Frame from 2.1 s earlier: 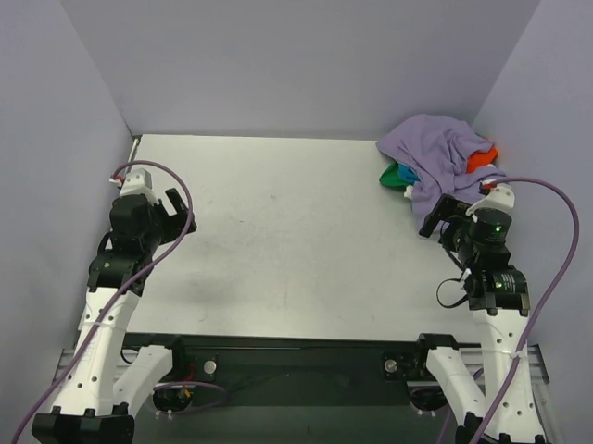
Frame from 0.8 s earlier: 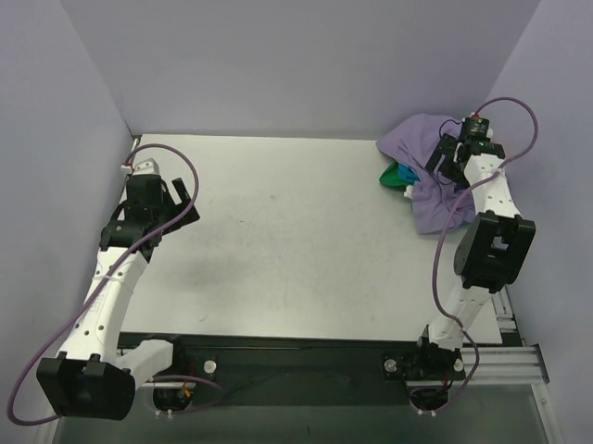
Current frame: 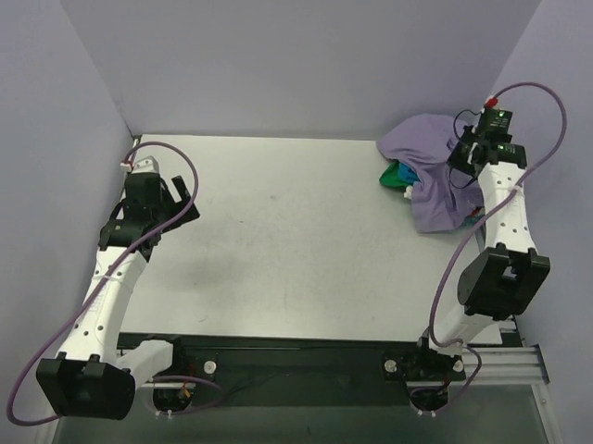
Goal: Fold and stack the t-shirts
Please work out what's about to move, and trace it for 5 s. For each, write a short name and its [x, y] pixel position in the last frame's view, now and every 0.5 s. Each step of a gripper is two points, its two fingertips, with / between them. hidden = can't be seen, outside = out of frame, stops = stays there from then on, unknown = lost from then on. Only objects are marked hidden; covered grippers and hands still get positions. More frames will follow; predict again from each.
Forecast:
purple t-shirt: [437, 168] [398, 166] [320, 194] [311, 234] [313, 265] [313, 265] [313, 265] [315, 265] [325, 265] [335, 268] [338, 271]
robot's left gripper: [163, 220]/[193, 208] [165, 215]/[195, 203] [161, 210]/[192, 199] [183, 228]/[212, 220] [209, 272]/[234, 265] [240, 297]/[265, 297] [261, 311]/[278, 314] [272, 313]/[272, 313] [249, 282]/[249, 282] [239, 275]/[239, 275] [241, 271]/[241, 271]
robot's right gripper: [448, 162]/[452, 163] [420, 101]/[425, 102] [344, 99]/[348, 99] [364, 203]/[395, 209] [319, 243]/[347, 240] [321, 255]/[348, 254] [336, 250]/[362, 253] [339, 253]/[362, 255] [370, 256]/[374, 256] [403, 261]/[419, 264] [340, 272]/[361, 267]

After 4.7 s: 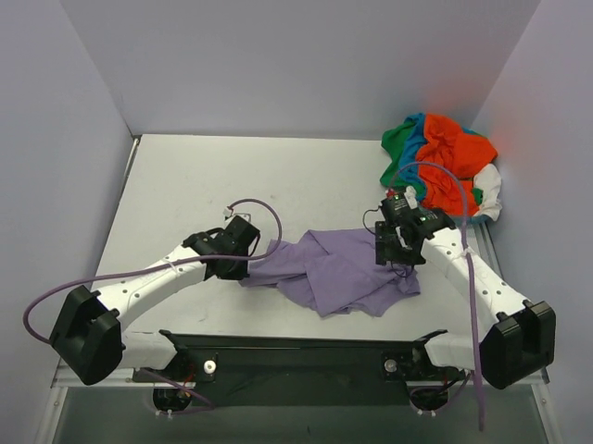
purple t-shirt: [338, 271] [338, 271] [338, 271] [337, 271] [333, 270] [314, 241] [312, 232] [304, 258] stops
robot's left gripper: [239, 275]/[239, 275] [243, 270]/[243, 270] [245, 269]/[245, 269] [244, 268]/[244, 268] [231, 263]/[231, 263] [199, 187]/[199, 187] [189, 193]/[189, 193] [204, 227]/[204, 227] [205, 241]/[205, 241] stops
robot's right gripper: [383, 263]/[406, 263] [319, 274]/[340, 267] [303, 264]/[321, 257] [309, 266]/[316, 263] [347, 227]/[351, 226] [433, 174]/[438, 175] [426, 179]/[433, 180] [390, 236]/[416, 241] [394, 237]/[412, 244] [395, 237]/[409, 243] [396, 235]/[404, 239]

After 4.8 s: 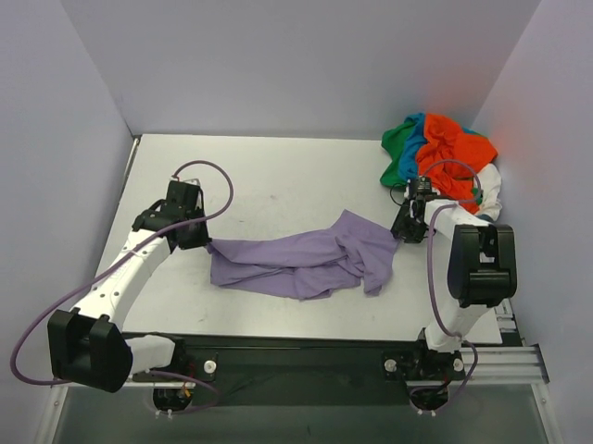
purple t-shirt: [304, 260] [304, 260] [307, 246] [301, 206] [323, 189] [310, 233] [301, 197] [301, 190] [303, 195] [304, 244] [297, 253]
robot's left gripper: [205, 242]/[205, 242] [205, 243]/[205, 243] [195, 232]/[195, 232] [174, 147]/[174, 147] [104, 138]/[104, 138] [146, 127]/[146, 127] [171, 122]/[171, 122] [109, 121]/[109, 121] [42, 139]/[42, 139] [161, 160]/[162, 159] [170, 188]/[196, 176]
robot's right gripper: [396, 236]/[406, 241] [397, 235]/[400, 236] [404, 217]/[407, 218] [448, 126]/[451, 127] [532, 100]/[538, 101] [475, 87]/[479, 88] [430, 86]/[434, 87] [471, 56]/[476, 57] [525, 25]/[532, 24] [384, 84]/[387, 85] [349, 154]/[379, 158]

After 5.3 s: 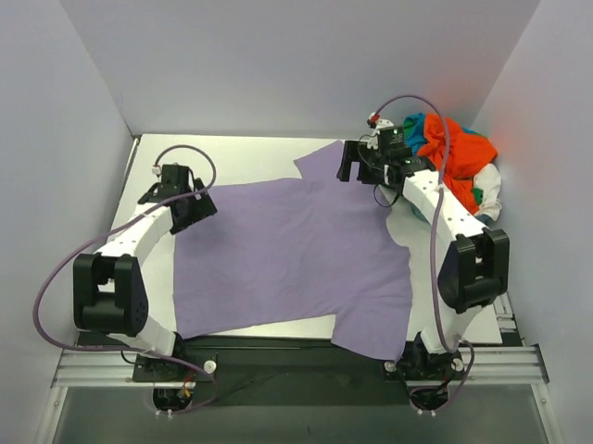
purple t-shirt: [297, 252] [297, 252] [295, 242] [293, 220] [292, 210] stops
robot's left gripper: [187, 227]/[212, 213] [200, 255]/[223, 241] [200, 235]/[223, 222] [201, 209]/[223, 197] [201, 201]/[223, 190] [161, 235]/[182, 222] [159, 259]/[169, 252] [167, 269]/[177, 262] [171, 262]/[174, 261] stops
robot's right gripper: [339, 176]/[370, 178] [342, 226]/[373, 231] [339, 226]/[368, 231] [332, 200]/[360, 206] [338, 185]/[364, 195] [334, 175]/[364, 183] [340, 213]/[371, 219] [343, 216]/[375, 222] [345, 225]/[377, 231] [357, 276]/[384, 280] [368, 304]/[384, 308]

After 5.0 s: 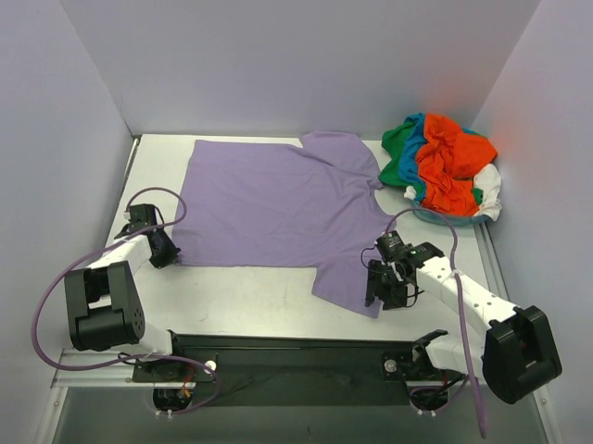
purple t-shirt: [292, 210] [292, 210] [292, 210] [292, 212] [293, 223] [294, 227] [294, 223] [295, 211] [295, 203] stops
robot's left gripper: [175, 260]/[175, 260] [176, 261]/[176, 261] [176, 261]/[176, 261] [174, 264]/[174, 264] [174, 268]/[174, 268] [175, 272]/[175, 272] [178, 259]/[178, 259] [179, 235]/[179, 235] [178, 213]/[178, 213] [173, 215]/[186, 203] [188, 230]/[204, 218]
robot's right gripper: [367, 304]/[384, 307] [371, 312]/[382, 314] [373, 315]/[379, 316] [377, 309]/[381, 310] [390, 321]/[394, 322] [392, 313]/[396, 314] [386, 256]/[390, 258] [381, 206]/[384, 207] [383, 183]/[387, 184] [371, 176]/[392, 187] [374, 209]/[396, 217]

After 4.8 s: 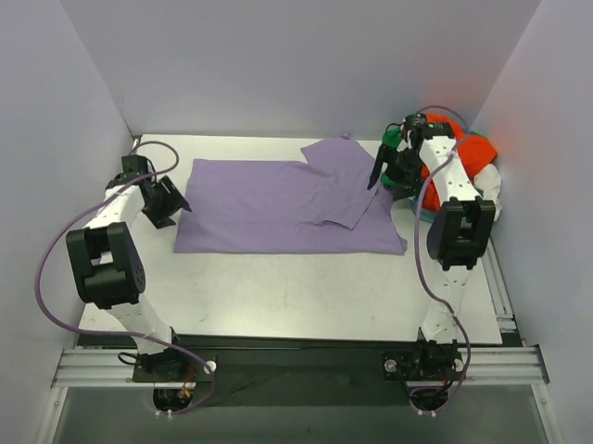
purple t-shirt: [295, 203] [295, 203] [294, 203] [290, 213] [284, 233] [282, 240] stops
robot's left gripper: [176, 222]/[191, 210] [202, 228]/[217, 216] [199, 238]/[213, 225] [191, 244]/[206, 229] [180, 265]/[197, 249] [175, 267]/[196, 253] [176, 265]/[197, 253] [176, 266]/[198, 255] [177, 268]/[199, 256] [177, 269]/[199, 258] [181, 269]/[203, 258]
robot's right gripper: [369, 189]/[394, 200] [379, 219]/[396, 226] [378, 228]/[395, 234] [379, 255]/[396, 260] [377, 283]/[395, 288] [355, 260]/[375, 262] [330, 273]/[345, 272] [334, 268]/[338, 268] [322, 246]/[327, 246] [309, 231]/[320, 229] [306, 230]/[328, 227]

